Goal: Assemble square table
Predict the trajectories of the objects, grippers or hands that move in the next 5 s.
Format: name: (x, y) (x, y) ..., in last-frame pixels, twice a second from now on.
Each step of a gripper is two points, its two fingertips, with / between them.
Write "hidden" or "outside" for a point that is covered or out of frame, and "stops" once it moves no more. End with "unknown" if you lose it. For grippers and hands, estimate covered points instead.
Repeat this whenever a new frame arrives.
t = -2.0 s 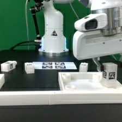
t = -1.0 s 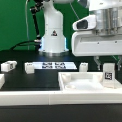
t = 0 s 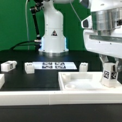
gripper: (109, 68)/(116, 70) (108, 68)/(117, 71) (102, 67)/outside (99, 68)/(121, 68) (99, 70)/(119, 67) (105, 69)/(114, 68) (105, 69)/(115, 68) (106, 69)/(116, 70) (108, 68)/(116, 70) (108, 68)/(117, 70) (103, 68)/outside

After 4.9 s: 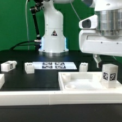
gripper: (103, 67)/outside (101, 69)/outside (100, 71)/outside (102, 72)/(118, 67) (105, 71)/(113, 69) (104, 70)/(114, 69) (104, 70)/(114, 70) (106, 69)/(115, 70) (107, 69)/(116, 71) (103, 68)/(121, 71) (101, 69)/outside

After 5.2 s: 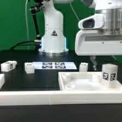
white table leg: (109, 77) (109, 77) (109, 77) (109, 77) (109, 77) (108, 77) (105, 77) (103, 77) stops
white square tabletop: (88, 83) (88, 83) (88, 83) (88, 83) (88, 83) (87, 83) (85, 83) (83, 82) stops
gripper: (100, 69)/outside (99, 71)/(121, 68) (100, 72)/(117, 67) (105, 71)/(112, 69) (104, 70)/(114, 69) (104, 70)/(114, 70) (100, 69)/(111, 70) (97, 66)/(119, 68) (92, 56)/(113, 57) (92, 56)/(113, 57) (85, 54)/(105, 54)

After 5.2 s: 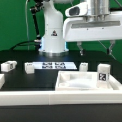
gripper: (86, 54)/(106, 54) (77, 55)/(95, 54) (74, 57)/(92, 56) (74, 62)/(90, 62) (74, 63)/(90, 63) (76, 62)/(92, 62) (75, 63)/(91, 62) (75, 65)/(91, 65) (76, 67)/(92, 67) (75, 69)/(90, 68) (79, 69)/(86, 68)

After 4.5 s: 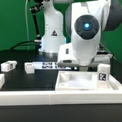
white table leg: (83, 67) (83, 67) (77, 63) (73, 59) (70, 54) (69, 47) (65, 50) (60, 53) (59, 56) (60, 57) (62, 61)
gripper: (75, 69)/(90, 68) (79, 69)/(86, 68) (77, 68)/(84, 67) (69, 58)/(76, 57) (66, 56)/(74, 55) (65, 46)/(73, 45) (59, 48)/(67, 47) (52, 46)/(61, 46) (54, 50)/(63, 50) (55, 51)/(64, 51) (57, 57)/(67, 57)

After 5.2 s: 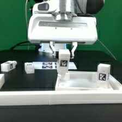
white table leg: (63, 64) (65, 65) (66, 67) (66, 67) (64, 68) (66, 69) (68, 69) (66, 70) (66, 71) (66, 72) (66, 73)
gripper: (58, 57)/(68, 58) (53, 57)/(63, 58) (61, 61)/(71, 62) (63, 61)/(74, 62) (58, 62)/(68, 62) (62, 63)/(72, 63) (63, 63)/(73, 63) (61, 63)/(71, 63) (61, 63)/(71, 63) (61, 64)/(71, 64) (61, 67)/(71, 67)

